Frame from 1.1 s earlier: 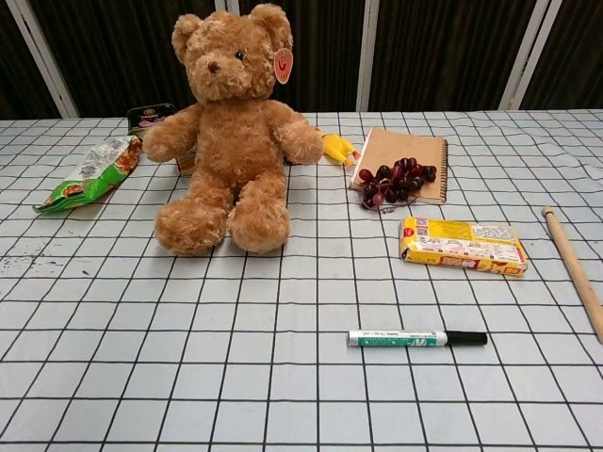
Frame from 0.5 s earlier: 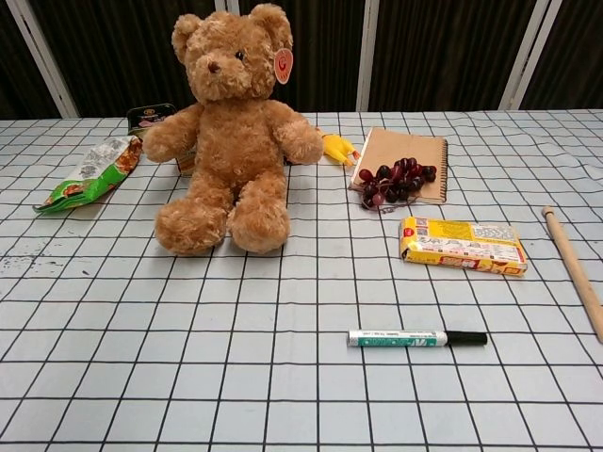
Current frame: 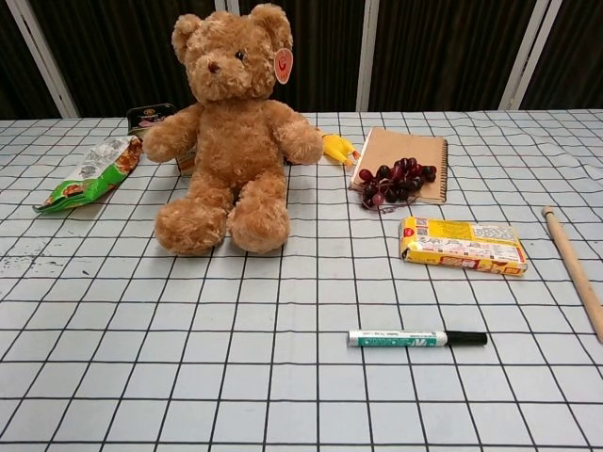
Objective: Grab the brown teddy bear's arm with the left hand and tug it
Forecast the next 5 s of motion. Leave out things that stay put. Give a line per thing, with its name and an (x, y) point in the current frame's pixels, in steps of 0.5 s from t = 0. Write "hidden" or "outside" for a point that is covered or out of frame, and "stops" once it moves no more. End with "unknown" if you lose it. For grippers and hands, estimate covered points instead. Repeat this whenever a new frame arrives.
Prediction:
green snack bag: (95, 174) (95, 174) (95, 174) (107, 179) stops
robot's left hand: outside (14, 184) (93, 157) (161, 139) (172, 140) (169, 132) (158, 134) (150, 135) (149, 141) (148, 138) (152, 120)

